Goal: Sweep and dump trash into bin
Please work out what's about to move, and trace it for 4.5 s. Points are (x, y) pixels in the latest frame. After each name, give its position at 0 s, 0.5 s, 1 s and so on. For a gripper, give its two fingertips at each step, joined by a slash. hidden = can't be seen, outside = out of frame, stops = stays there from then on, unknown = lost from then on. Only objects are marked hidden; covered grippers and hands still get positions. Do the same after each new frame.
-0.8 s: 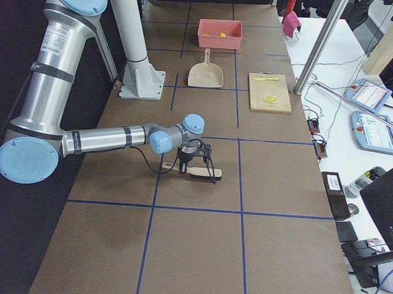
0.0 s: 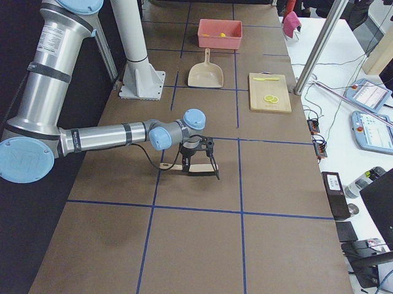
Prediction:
robot's right gripper: (185, 157)/(185, 170) (190, 166)/(193, 185) (188, 183)/(190, 205) (190, 187)/(191, 210) (192, 185)/(194, 206) (194, 183)/(195, 205) stops

